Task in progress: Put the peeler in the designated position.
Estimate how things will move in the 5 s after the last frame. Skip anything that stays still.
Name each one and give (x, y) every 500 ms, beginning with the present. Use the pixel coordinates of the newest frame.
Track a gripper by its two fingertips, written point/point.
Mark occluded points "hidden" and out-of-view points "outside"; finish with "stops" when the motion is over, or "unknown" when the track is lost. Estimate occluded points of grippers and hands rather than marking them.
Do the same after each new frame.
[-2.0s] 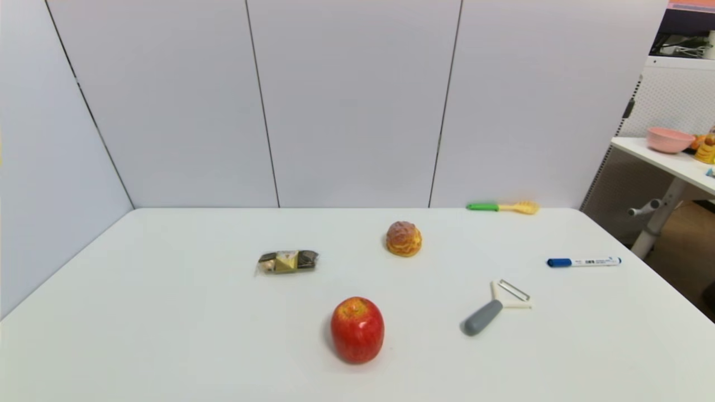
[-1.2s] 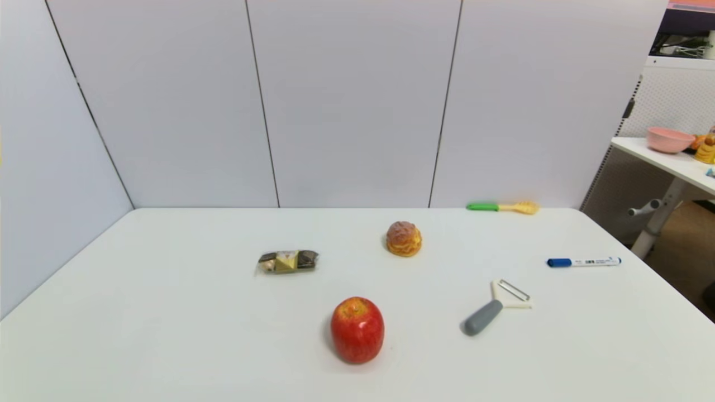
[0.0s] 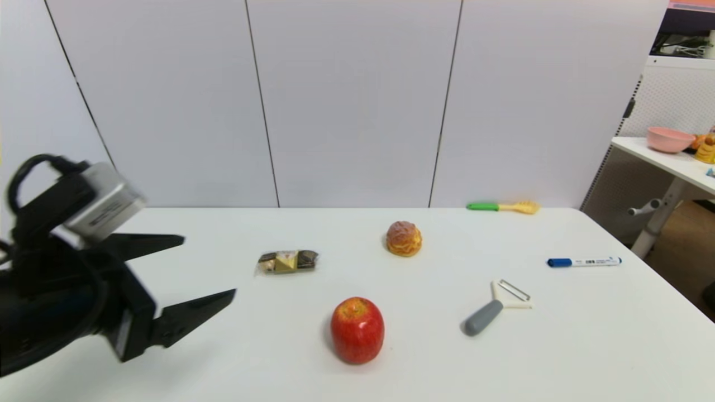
robot's left gripper: (192, 237)/(243, 289) (371, 224)/(418, 275) (451, 256)/(505, 312) (477, 285)/(530, 341) (474, 297)/(523, 352) (474, 298)/(522, 351) (470, 296)/(516, 346) (467, 297)/(511, 346) (467, 296)/(512, 344) (477, 302)/(503, 330) (487, 311)/(494, 318)

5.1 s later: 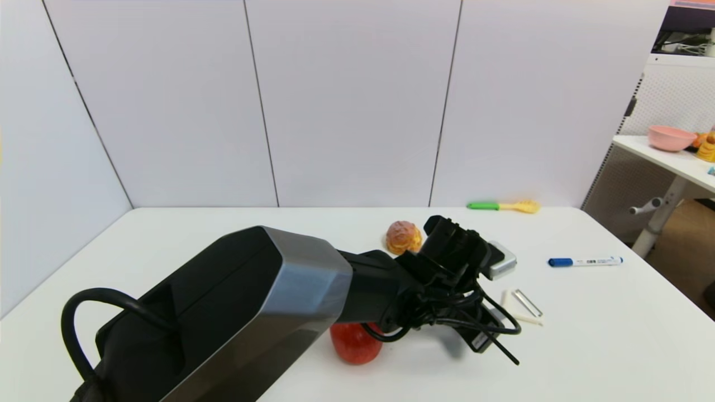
white peeler with gray handle: (502, 313) (439, 267) (376, 220) (345, 215) (318, 215) (298, 217) (301, 224) (299, 229) stops
robot's left gripper: (487, 311)/(494, 318) (478, 286)/(485, 294) (368, 225)/(374, 230) (266, 196)/(271, 200) (275, 203)/(278, 208) (291, 216)/(292, 222) (294, 223)/(295, 228) (294, 224)/(295, 229) (293, 217)/(297, 236) (275, 196)/(282, 226) (200, 210)/(217, 257)

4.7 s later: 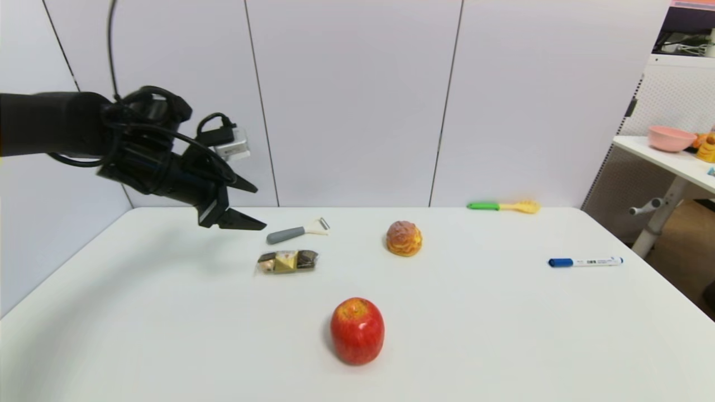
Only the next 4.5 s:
robot's left gripper: (257, 191)/(265, 226) (160, 241)/(186, 297) (21, 292)/(97, 342) outside/(31, 384) outside stops

